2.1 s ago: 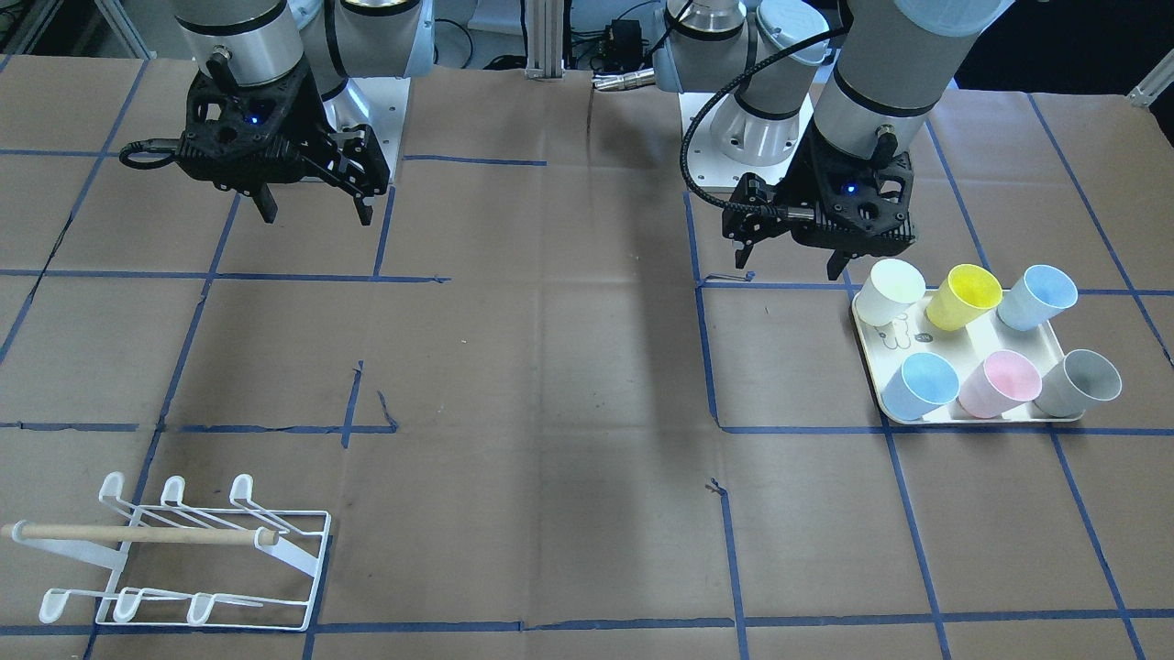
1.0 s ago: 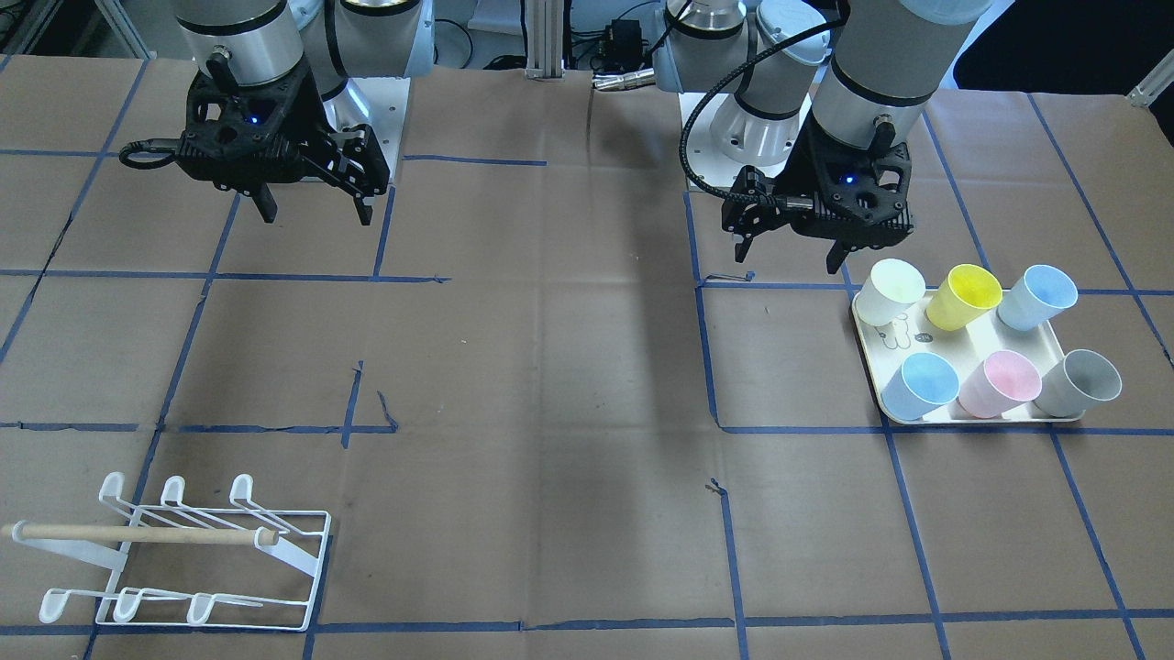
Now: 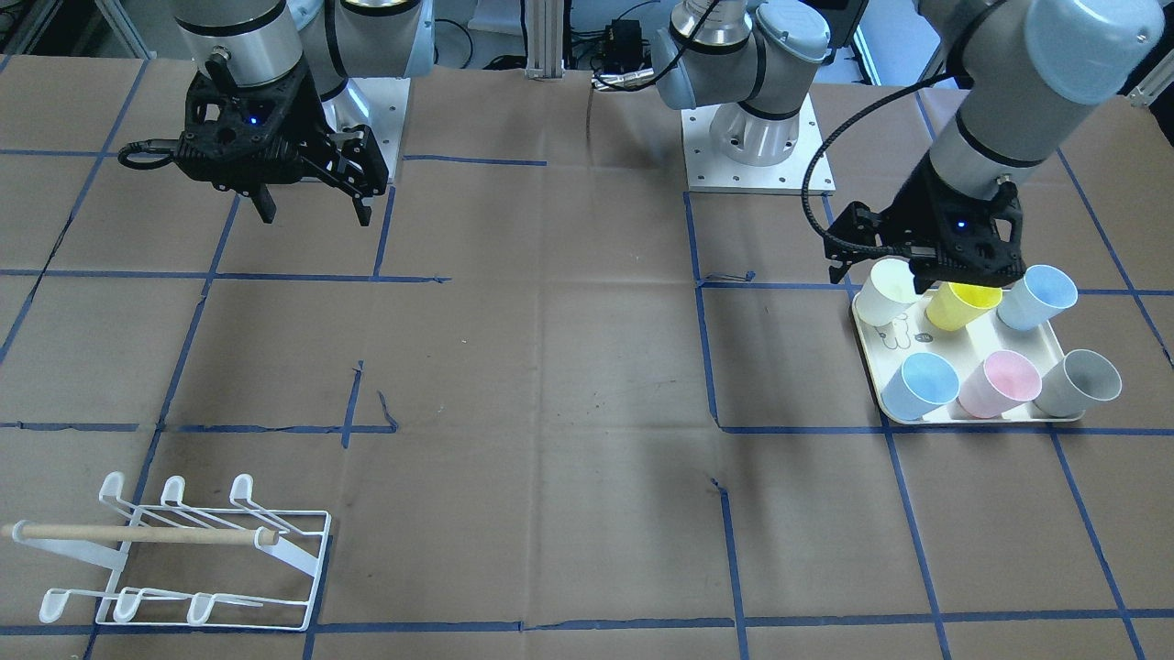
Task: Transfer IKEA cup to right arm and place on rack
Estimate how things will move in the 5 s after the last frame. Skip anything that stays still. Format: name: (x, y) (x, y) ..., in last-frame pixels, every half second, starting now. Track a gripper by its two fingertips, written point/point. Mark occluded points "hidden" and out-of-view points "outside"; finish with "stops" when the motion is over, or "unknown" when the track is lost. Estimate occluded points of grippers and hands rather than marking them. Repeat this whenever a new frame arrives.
light blue cup: (919, 385) (919, 385) (919, 385) (919, 385) (919, 385) (928, 385) (944, 384) (961, 383) (1013, 360) (971, 384) (882, 418)
robot's left gripper: (915, 286)/(838, 277) (984, 299)/(910, 289) (970, 334)/(899, 329) (952, 367)/(886, 366) (936, 380)/(872, 379) (929, 381)/(872, 380) (906, 383)/(899, 383) (938, 374)/(937, 374) (1000, 341)/(998, 341) (961, 365)/(959, 364) (866, 397)/(864, 397)
robot's right gripper: (364, 221)/(278, 219) (364, 221)/(278, 218) (365, 221)/(278, 218) (364, 221)/(278, 218) (364, 221)/(277, 218) (364, 221)/(277, 218) (364, 221)/(277, 218) (367, 221)/(281, 219) (412, 253)/(332, 257) (452, 267)/(386, 280) (468, 290)/(424, 312)

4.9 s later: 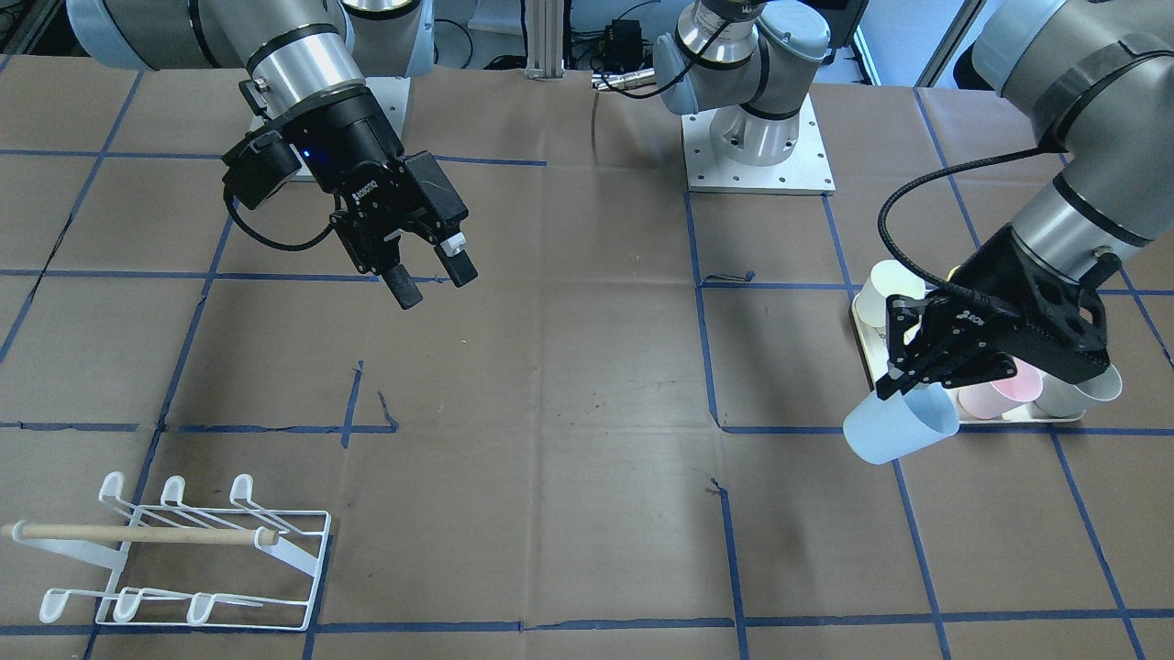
light blue cup: (901, 422) (803, 401) (705, 379) (623, 341) (595, 324) (587, 318) (579, 321) (571, 324) (564, 320) stops
robot's left gripper: (884, 394)/(882, 393) (774, 377)/(773, 376) (694, 339)/(693, 338) (616, 301)/(615, 300) (596, 283)/(595, 281) (592, 288)/(591, 286) (593, 301)/(592, 300) (577, 290)/(576, 289) (566, 285)/(565, 283) stops
robot's right gripper: (466, 284)/(417, 304) (463, 303)/(436, 329) (453, 297)/(445, 320) (453, 293)/(448, 321) (453, 311)/(462, 325) (483, 309)/(493, 317) (503, 305)/(512, 313) (533, 324)/(537, 330) (538, 331)/(542, 336) stops

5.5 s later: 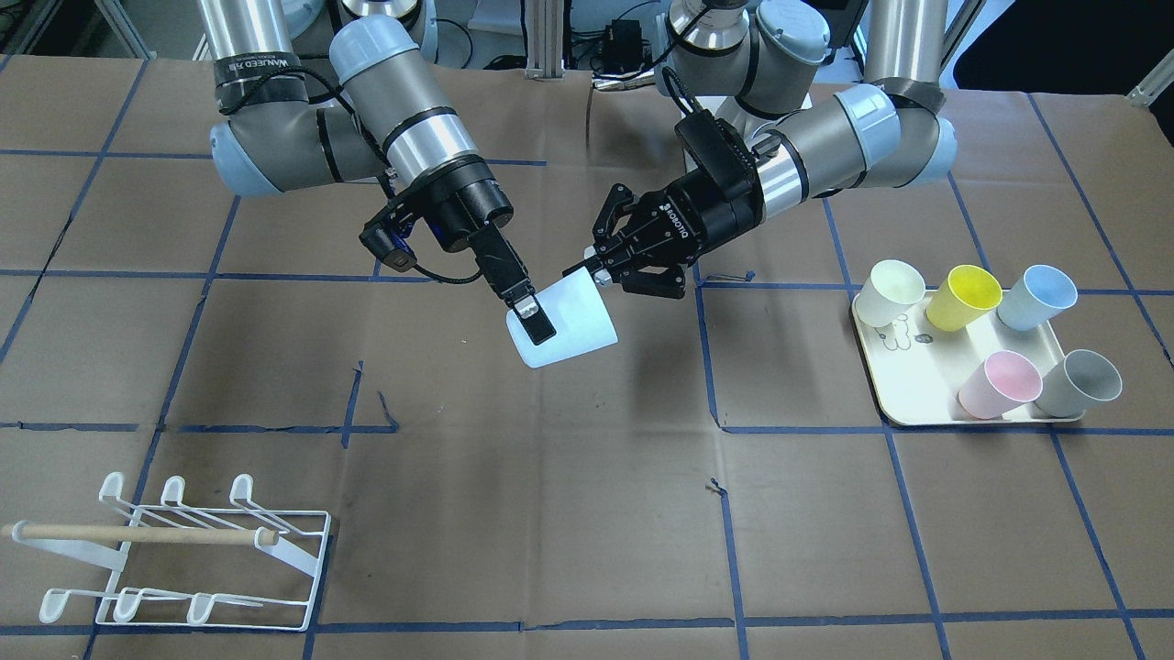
light blue cup: (561, 319) (562, 320) (563, 320) (546, 333) (494, 370) (431, 411) (332, 464) (233, 517) (182, 575) (151, 613) (152, 619)
robot's left gripper: (566, 285)/(565, 283) (566, 284)/(565, 283) (573, 292)/(569, 284) (600, 312)/(566, 259) (697, 345)/(636, 276) (821, 425)/(739, 372) (882, 464)/(795, 436) (861, 433)/(772, 425) (862, 317)/(774, 315) (855, 257)/(768, 255) (856, 242)/(777, 237)
robot's right gripper: (544, 339)/(546, 341) (554, 343)/(554, 344) (555, 343)/(555, 344) (554, 344)/(554, 345) (535, 365)/(537, 365) (417, 430)/(419, 432) (329, 464)/(294, 476) (258, 523)/(190, 536) (207, 597)/(125, 612) (169, 629)/(88, 642) (178, 635)/(100, 647)

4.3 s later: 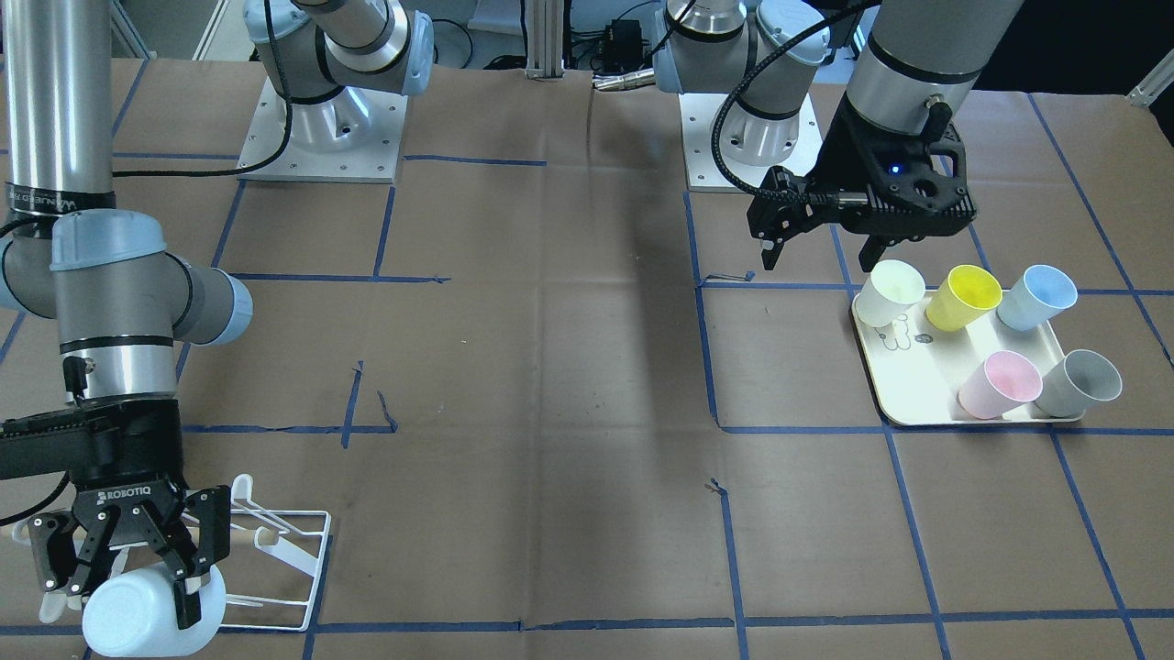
light blue cup: (154, 610) (146, 618) (176, 617) (197, 615) (206, 614) (216, 612) (218, 619) stops
white cup: (890, 292) (890, 292) (890, 292) (890, 292) (890, 292) (890, 292) (890, 292) (894, 295) (904, 302) (963, 299) (1023, 296)
robot's left gripper: (858, 269)/(771, 268) (850, 247)/(767, 242) (879, 234)/(806, 229) (917, 230)/(851, 226) (925, 247)/(862, 244) (911, 269)/(851, 266) (899, 288)/(842, 286) (890, 290)/(847, 288) (883, 291)/(881, 291) (942, 266)/(941, 266) (1001, 268)/(999, 268)
robot's right gripper: (186, 622)/(105, 636) (170, 635)/(91, 647) (208, 631)/(131, 644) (227, 626)/(151, 641) (230, 624)/(153, 638) (246, 610)/(147, 629) (239, 608)/(136, 627) (235, 567)/(113, 593) (373, 466)/(267, 502) (428, 371)/(362, 406) (449, 316)/(421, 354)

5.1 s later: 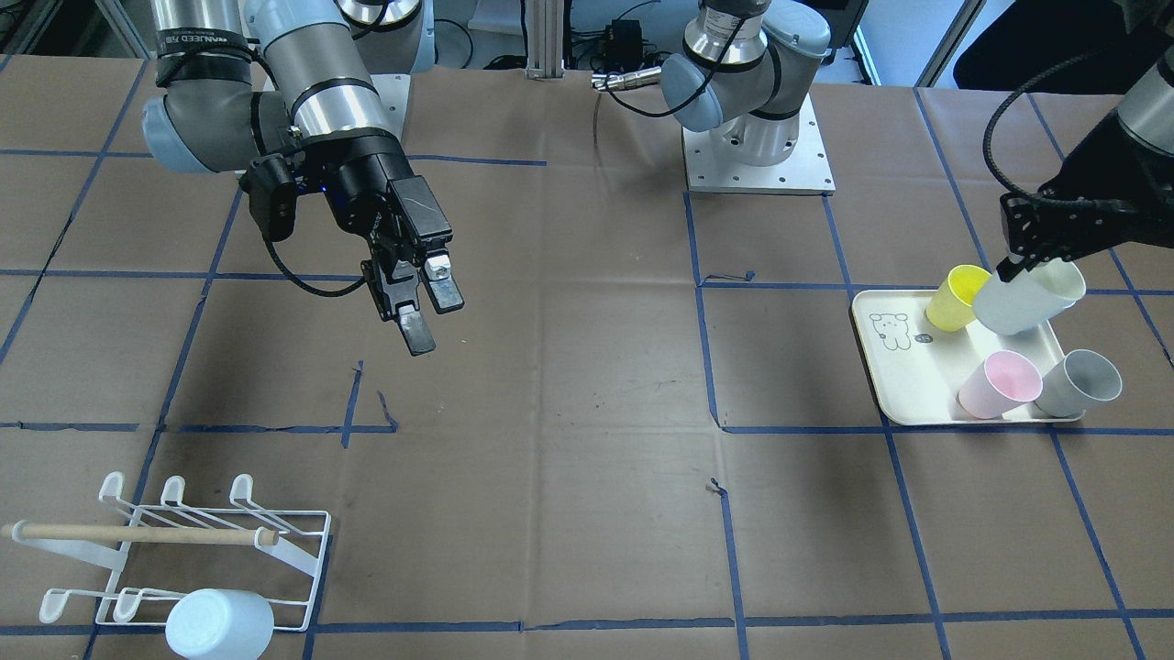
white cup: (1029, 295) (954, 382) (879, 470) (793, 478) (700, 439) (606, 400) (598, 397) (595, 397) (592, 395) stops
robot's left gripper: (1005, 278)/(1002, 277) (1014, 401)/(1012, 400) (900, 463)/(898, 461) (732, 433)/(730, 430) (646, 391)/(645, 389) (600, 363)/(599, 361) (596, 360)/(595, 358) (594, 361)/(593, 359) (591, 359)/(590, 357) stops
robot's right gripper: (449, 313)/(425, 352) (440, 303)/(433, 342) (441, 306)/(434, 345) (441, 307)/(434, 346) (440, 308)/(434, 346) (439, 308)/(433, 346) (429, 332)/(440, 357) (439, 360)/(453, 370) (493, 364)/(499, 374) (522, 370)/(530, 376) (541, 382)/(547, 384)

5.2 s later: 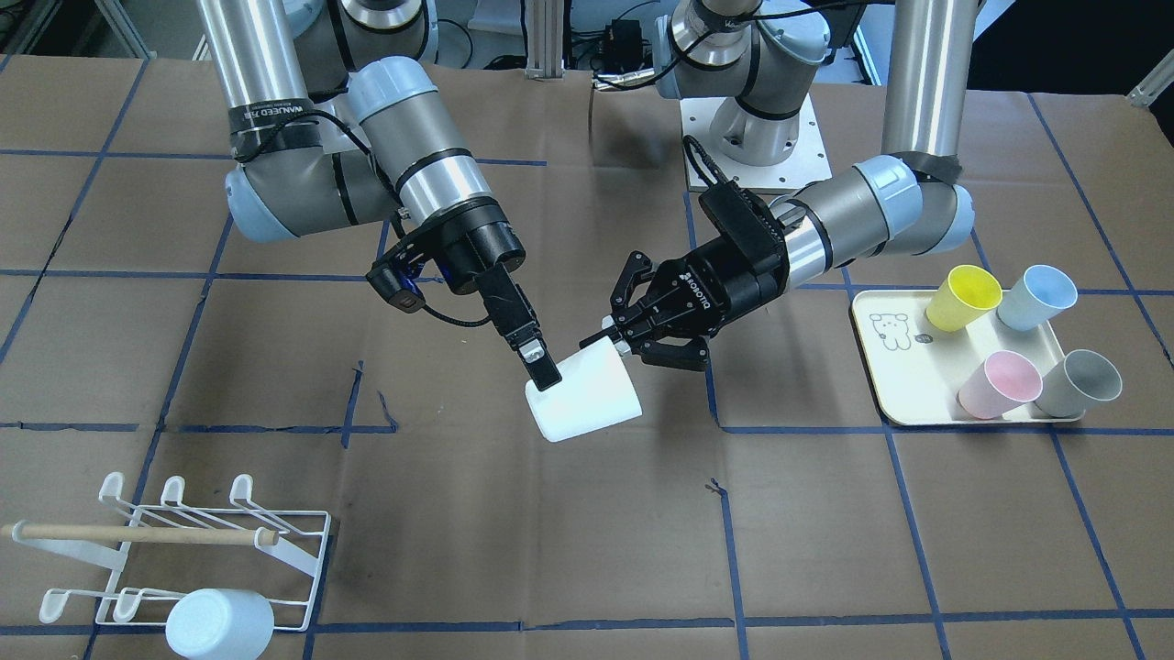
white cup: (583, 391) (583, 391) (583, 391) (583, 391) (583, 390) (583, 389) (564, 398) (534, 413) (454, 440) (338, 475) (279, 493)
robot's left gripper: (583, 355)/(582, 353) (583, 356)/(582, 354) (584, 356)/(583, 354) (584, 356)/(583, 354) (583, 355)/(582, 353) (593, 370)/(579, 345) (623, 387)/(580, 314) (701, 402)/(643, 326) (802, 447)/(728, 373) (867, 558)/(767, 486) (908, 547)/(796, 507)
robot's right gripper: (549, 386)/(553, 388) (558, 408)/(561, 407) (563, 421)/(568, 418) (570, 421)/(573, 418) (575, 426)/(577, 423) (574, 425)/(577, 423) (574, 424)/(576, 422) (559, 433)/(563, 430) (429, 490)/(434, 490) (325, 512)/(305, 522) (214, 535)/(163, 546)

